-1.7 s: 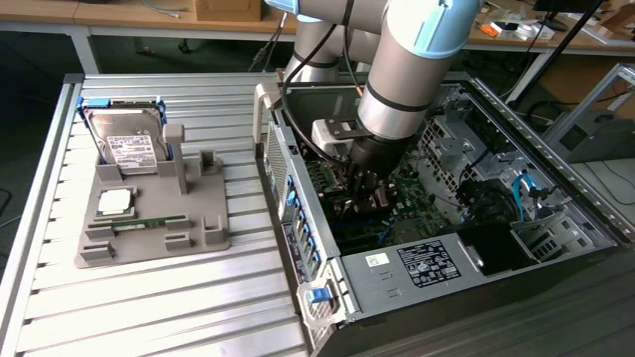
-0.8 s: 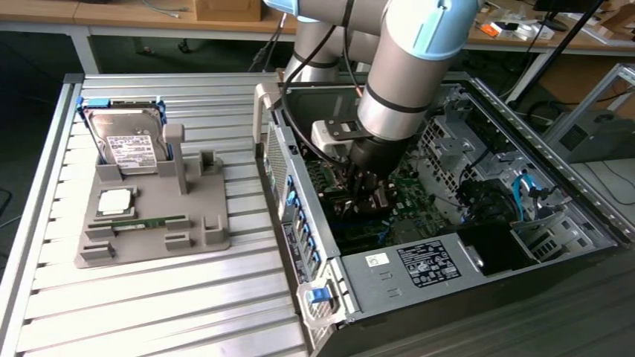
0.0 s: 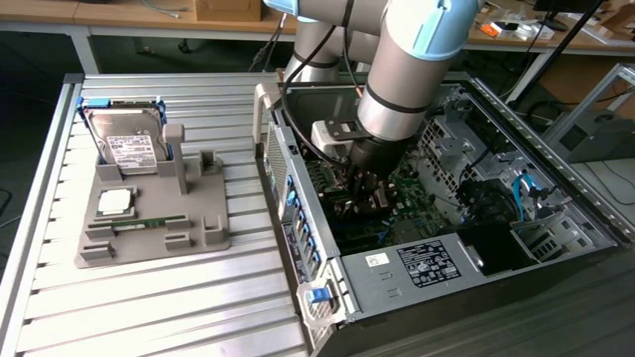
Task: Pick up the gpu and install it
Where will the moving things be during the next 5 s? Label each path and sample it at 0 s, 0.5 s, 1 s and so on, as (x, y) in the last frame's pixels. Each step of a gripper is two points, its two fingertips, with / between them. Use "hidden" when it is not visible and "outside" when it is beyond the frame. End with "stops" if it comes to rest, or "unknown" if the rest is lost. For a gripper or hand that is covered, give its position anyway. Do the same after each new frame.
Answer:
metal CPU socket lever: (361, 184) (362, 182) (363, 179) (363, 176) (365, 172) (372, 168) (378, 167) (382, 168) stops
black robot gripper: (353, 208)/(362, 207) (355, 203)/(364, 202) (357, 197)/(366, 196) (359, 192)/(368, 191) (361, 185)/(370, 184) (367, 178)/(376, 178) (376, 178)/(385, 178) (388, 178)/(397, 177) (397, 178)/(406, 177) stops

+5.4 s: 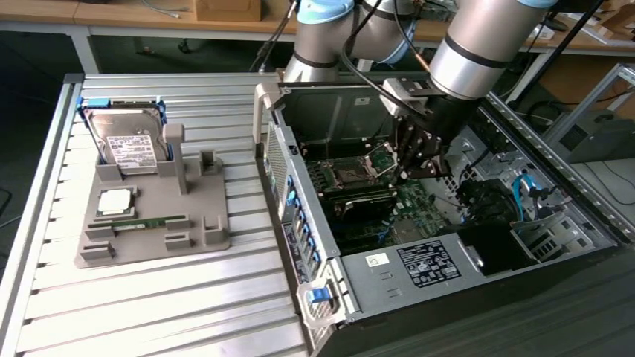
black robot gripper: (402, 178)/(411, 177) (379, 181)/(388, 180) (363, 185)/(372, 184) (351, 190)/(359, 189) (344, 193)/(353, 192) (342, 194)/(351, 193) stops

